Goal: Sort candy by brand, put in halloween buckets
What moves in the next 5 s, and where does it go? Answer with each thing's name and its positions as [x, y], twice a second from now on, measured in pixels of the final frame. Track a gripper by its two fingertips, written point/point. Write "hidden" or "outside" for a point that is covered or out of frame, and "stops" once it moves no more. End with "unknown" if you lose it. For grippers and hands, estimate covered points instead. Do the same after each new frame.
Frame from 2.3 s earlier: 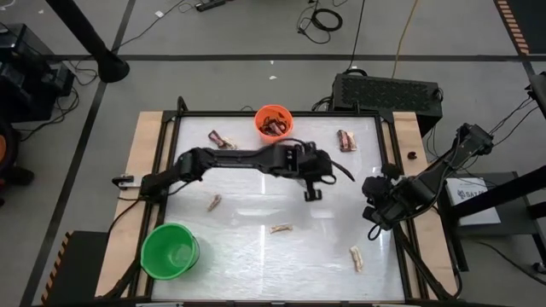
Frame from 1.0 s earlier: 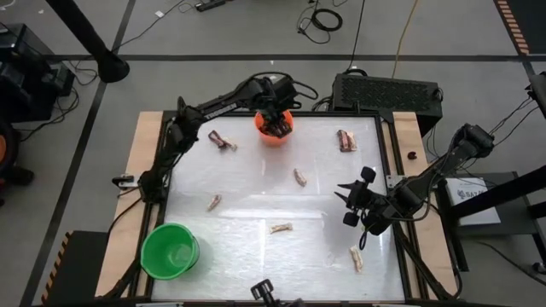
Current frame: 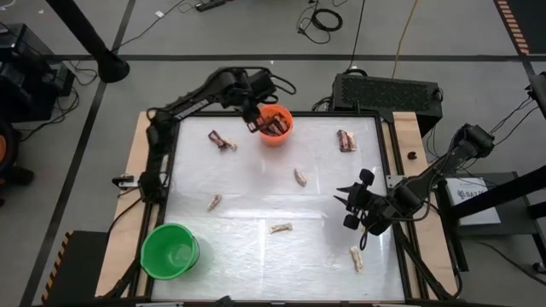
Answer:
robot's left gripper: [246, 105]/[251, 113] [223, 131]/[226, 139] [224, 143]/[225, 151] [226, 143]/[227, 151] [224, 143]/[224, 147] [226, 144]/[226, 144] [231, 139]/[231, 139] [230, 148]/[230, 157] [230, 145]/[229, 158] [230, 144]/[229, 152] [227, 144]/[227, 145]

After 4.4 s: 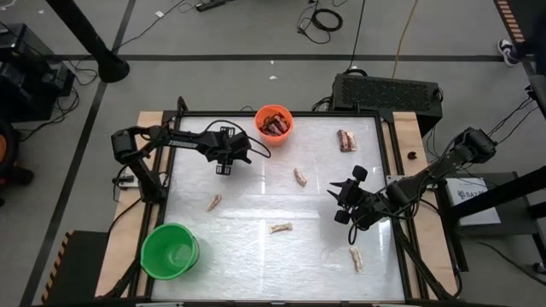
robot's left gripper: [231, 145]/[230, 153] [227, 144]/[227, 145] [239, 138]/[239, 138] [264, 121]/[264, 121] [278, 122]/[278, 122] [276, 109]/[276, 109] [273, 106]/[278, 111] [286, 111]/[291, 118] [322, 139]/[324, 146] [319, 143]/[322, 149] [270, 125]/[274, 133]
robot's right gripper: [328, 190]/[330, 184] [328, 190]/[330, 184] [328, 190]/[330, 184] [326, 186]/[329, 181] [326, 176]/[329, 171] [325, 175]/[328, 170] [324, 175]/[327, 170] [324, 175]/[327, 170] [340, 171]/[343, 166] [349, 154]/[354, 151] [345, 139]/[349, 137]

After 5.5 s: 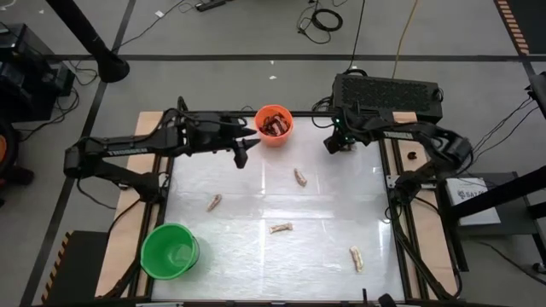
brown candy bar: [343, 141] hidden hidden hidden hidden [293, 175] [293, 175] [292, 173] [292, 171] [291, 168] [288, 158]
robot's left gripper: [257, 130]/[260, 138] [257, 134]/[260, 142] [257, 135]/[261, 143] [261, 138]/[264, 146] [269, 152]/[271, 160] [277, 166]/[277, 176] [283, 166]/[283, 175] [285, 162]/[285, 172] [285, 164]/[285, 171] [284, 167]/[284, 167] [281, 152]/[281, 152]
robot's right gripper: [338, 138]/[342, 136] [341, 133]/[346, 131] [343, 134]/[343, 134] [317, 142]/[317, 142] [300, 161]/[300, 161] [294, 174]/[294, 174] [293, 174]/[293, 174] [293, 173]/[293, 173] [291, 171]/[291, 171] [290, 167]/[290, 167] [295, 159]/[296, 155]

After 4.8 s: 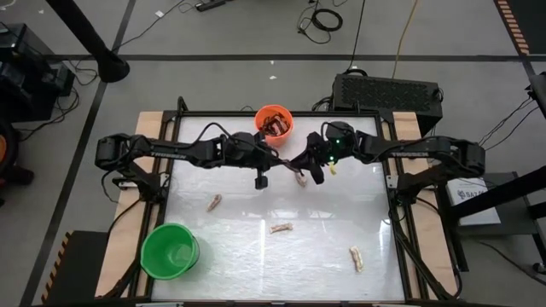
brown candy bar: [291, 166] [284, 145] [276, 124] [275, 121] [276, 124] stops
white candy bar: [299, 177] [299, 177] [299, 177] [299, 177] [299, 177] [299, 177] [301, 178] [299, 178] [276, 192] [248, 211] [218, 229]
robot's left gripper: [284, 161]/[284, 162] [274, 129]/[274, 129] [264, 114]/[264, 114] [262, 113]/[265, 116] [244, 129]/[247, 134] [238, 141]/[241, 147] [238, 142]/[240, 148] [221, 133]/[224, 138] [208, 137]/[211, 142] [205, 141]/[210, 144] [206, 143]/[210, 146]
robot's right gripper: [290, 165]/[290, 162] [309, 159]/[311, 154] [316, 159]/[320, 154] [316, 168]/[319, 162] [310, 172]/[312, 167] [301, 184]/[304, 178] [301, 184]/[304, 178] [302, 183]/[302, 182] [291, 187]/[291, 187] [260, 216]/[260, 216] [221, 235]/[221, 235]

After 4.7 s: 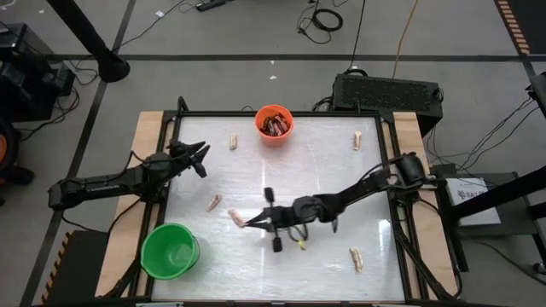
white candy bar: [237, 218] [205, 237] [179, 244] [176, 242] [183, 257] stops
robot's left gripper: [206, 142]/[210, 146] [206, 143]/[210, 147] [206, 143]/[210, 147] [206, 143]/[210, 147] [206, 143]/[210, 147] [207, 147]/[211, 151] [215, 159]/[217, 164] [215, 157]/[217, 162] [213, 153]/[216, 158] stops
robot's right gripper: [244, 223]/[244, 223] [210, 242]/[210, 242] [185, 250]/[185, 250] [185, 246]/[185, 246] [187, 249]/[185, 244] [219, 221]/[216, 212] [270, 199]/[268, 192] [287, 203]/[287, 196] [288, 223]/[287, 216] [287, 231]/[287, 223] [289, 231]/[288, 225]

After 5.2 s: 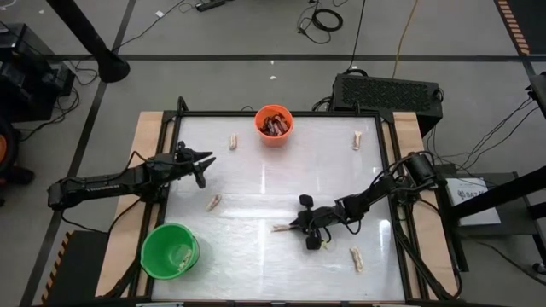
white candy bar: [283, 228] [248, 227] [207, 241] [172, 252] [174, 254] [184, 250] stops
robot's right gripper: [289, 228]/[289, 226] [256, 227]/[256, 227] [203, 240]/[203, 240] [182, 247]/[182, 247] [182, 247]/[182, 244] [190, 246]/[188, 237] [277, 203]/[276, 195] [332, 235]/[331, 225] [368, 251]/[372, 244] [361, 249]/[365, 243] [351, 252]/[356, 246]

